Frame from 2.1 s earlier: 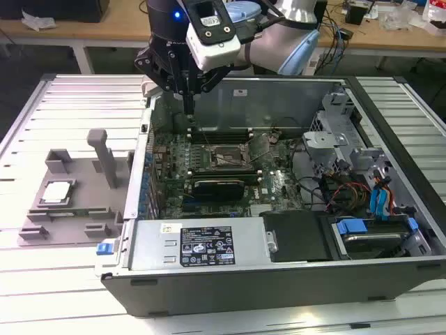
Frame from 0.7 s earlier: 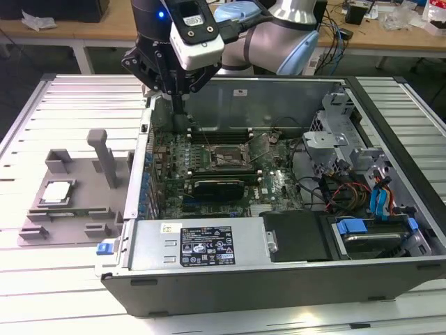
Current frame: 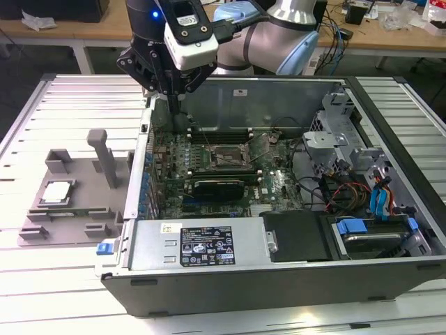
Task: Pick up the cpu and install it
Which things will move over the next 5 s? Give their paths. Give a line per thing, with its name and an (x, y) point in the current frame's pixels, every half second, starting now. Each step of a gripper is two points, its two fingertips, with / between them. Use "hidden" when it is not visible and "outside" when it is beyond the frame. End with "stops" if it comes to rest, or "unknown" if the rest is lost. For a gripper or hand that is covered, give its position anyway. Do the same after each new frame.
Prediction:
gripper: (176, 115)/(176, 115) (172, 115)/(172, 115) (168, 115)/(168, 115) (165, 115)/(165, 115) (163, 115)/(163, 115) (157, 115)/(157, 115) (150, 115)/(150, 115) (137, 115)/(137, 115) (128, 115)/(128, 115) (119, 115)/(118, 115) (111, 116)/(111, 116)

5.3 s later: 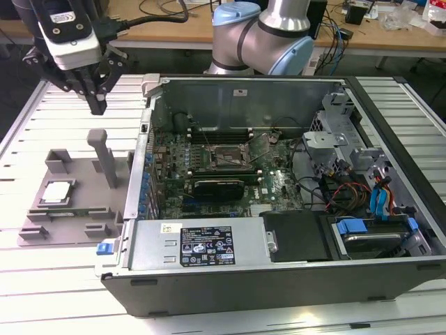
gripper: (107, 116)/(106, 116) (96, 116)/(96, 116) (86, 116)/(86, 116) (79, 116)/(78, 116) (71, 120)/(71, 120) (70, 124)/(70, 124) (65, 127)/(65, 127) (61, 131)/(61, 131) (60, 133)/(60, 133) (61, 138)/(61, 138) (61, 141)/(60, 141)

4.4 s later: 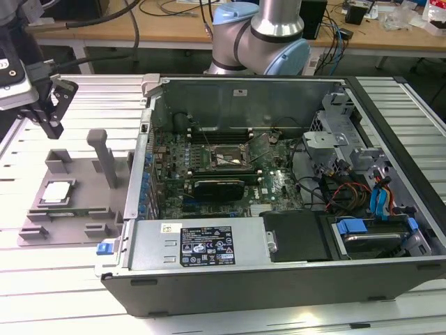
gripper: (61, 138)/(61, 138) (61, 141)/(60, 141) (61, 141)/(60, 141) (61, 141)/(60, 141) (61, 141)/(60, 141) (55, 141)/(55, 141) (48, 142)/(47, 142) (45, 144)/(45, 144) (44, 145)/(44, 145) stops

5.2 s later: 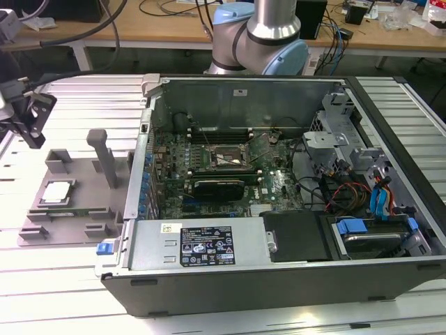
gripper: (44, 148)/(44, 148) (44, 149)/(44, 149) (45, 151)/(45, 151) (47, 155)/(47, 155) (49, 159)/(49, 159) (50, 162)/(49, 162) (50, 164)/(50, 164) (51, 167)/(50, 167) (51, 169)/(51, 169) (52, 173)/(52, 173) (53, 177)/(53, 177)

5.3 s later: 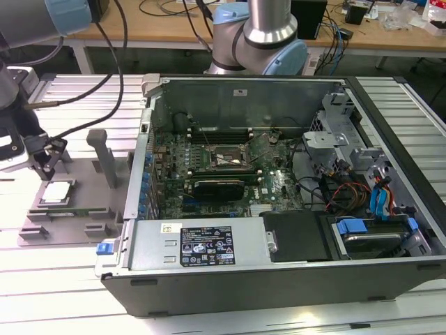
gripper: (54, 178)/(53, 178) (55, 180)/(54, 180) (55, 183)/(54, 183) (55, 187)/(55, 187) (58, 187)/(52, 187) (66, 187)/(44, 186) (70, 187)/(41, 187) (73, 190)/(44, 190) (74, 190)/(45, 191) stops

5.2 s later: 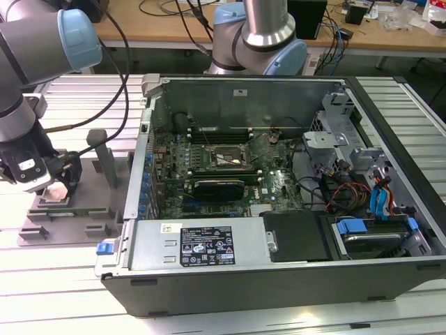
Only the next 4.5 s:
square silver CPU: (56, 191) (56, 191) (56, 191) (56, 191) (56, 191) (55, 191) (55, 190) (54, 188) (51, 184) (49, 181)
gripper: (76, 191)/(48, 192) (77, 191)/(48, 192) (77, 192)/(48, 193) (76, 192)/(47, 193) (74, 193)/(49, 194) (73, 192)/(50, 194) (73, 192)/(50, 193) (72, 190)/(49, 191) (70, 187)/(46, 188) (68, 184)/(44, 185)

